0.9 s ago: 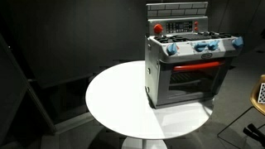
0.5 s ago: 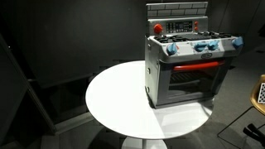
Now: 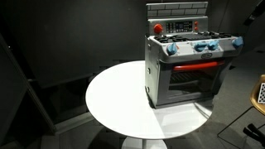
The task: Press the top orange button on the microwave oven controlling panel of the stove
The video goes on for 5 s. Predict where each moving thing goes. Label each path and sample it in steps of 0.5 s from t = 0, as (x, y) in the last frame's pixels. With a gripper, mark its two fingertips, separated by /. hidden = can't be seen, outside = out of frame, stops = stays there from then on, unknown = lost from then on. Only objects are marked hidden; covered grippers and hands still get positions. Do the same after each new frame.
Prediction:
black robot gripper: (244, 24)/(247, 25) (223, 24)/(225, 26) (210, 25)/(212, 26) (204, 24)/(206, 25) (202, 22)/(204, 24) (200, 22)/(202, 23) (199, 23)/(200, 24) (199, 22)/(201, 24) (200, 20)/(202, 21) stops

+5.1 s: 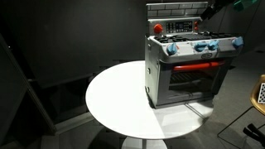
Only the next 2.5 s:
black robot gripper: (200, 19)/(202, 21) (197, 22)/(199, 23) (196, 23)/(198, 24) (206, 20)/(211, 20) (228, 17)/(236, 15) outside

